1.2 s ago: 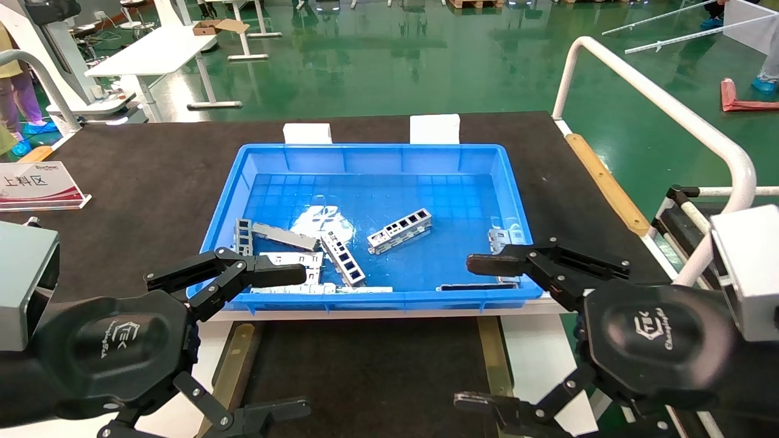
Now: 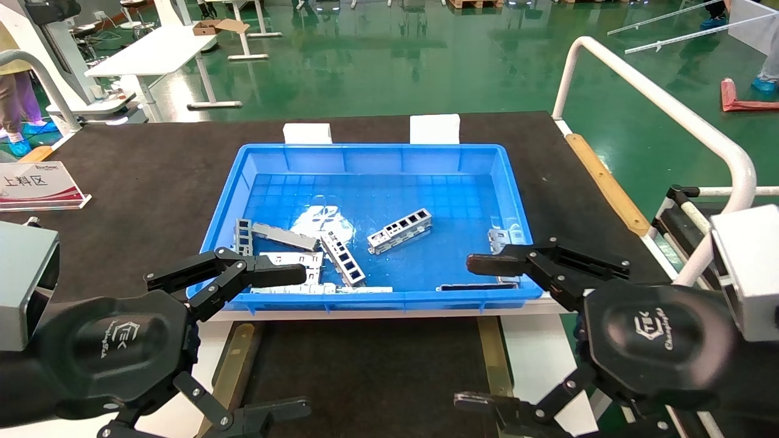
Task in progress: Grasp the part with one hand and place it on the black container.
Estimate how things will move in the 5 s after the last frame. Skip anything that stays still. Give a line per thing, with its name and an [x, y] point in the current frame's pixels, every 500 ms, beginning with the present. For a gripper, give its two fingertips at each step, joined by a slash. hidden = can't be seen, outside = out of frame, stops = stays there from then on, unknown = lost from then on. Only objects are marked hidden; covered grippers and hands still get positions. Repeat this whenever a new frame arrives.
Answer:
silver metal bracket with square holes: [399, 231] [399, 231] [399, 231] [399, 231] [399, 231] [399, 231] [399, 231] [399, 231] [399, 231] [399, 226] [410, 208]
robot's left gripper: [297, 388]/[295, 284] [300, 384]/[297, 282] [327, 353]/[317, 267] [370, 295]/[352, 231] [407, 254]/[386, 205] [417, 235]/[392, 197] [401, 245]/[375, 211] [397, 247]/[370, 217] [393, 248]/[370, 224] [387, 241]/[376, 229] [391, 209]/[385, 203]
robot's right gripper: [505, 388]/[508, 282] [505, 388]/[508, 282] [505, 388]/[508, 282] [506, 388]/[508, 282] [506, 388]/[508, 282] [506, 388]/[508, 282] [506, 388]/[508, 282] [504, 385]/[506, 284] [495, 370]/[498, 293] [486, 346]/[488, 311] [485, 332]/[486, 324]

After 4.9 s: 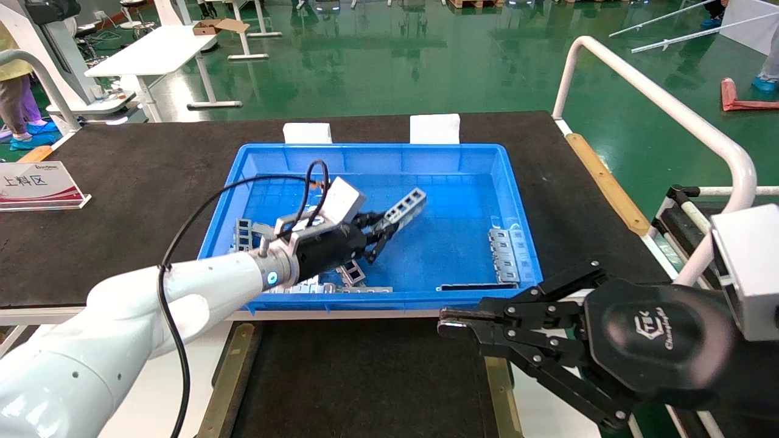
silver metal bracket with square holes: [399, 214] [441, 190] [431, 250] [417, 329] [404, 400] [396, 392] [377, 371] [367, 360] stops
robot's left gripper: [388, 220]/[381, 214] [415, 201]/[409, 193] [403, 257]/[399, 247] [385, 374]/[382, 363] [383, 415]/[377, 407] [382, 406]/[375, 402] [371, 383]/[364, 382] [364, 370]/[357, 371] [363, 371]/[355, 373] [370, 366]/[354, 367] [382, 388]/[353, 375]
robot's right gripper: [485, 334]/[486, 322] [485, 331]/[485, 325] [485, 331]/[485, 325] [485, 331]/[485, 325] [485, 331]/[485, 325] [485, 331]/[485, 325] [485, 331]/[485, 325] [485, 331]/[485, 325] [485, 331]/[485, 325] [486, 344]/[488, 313] [493, 368]/[496, 295]

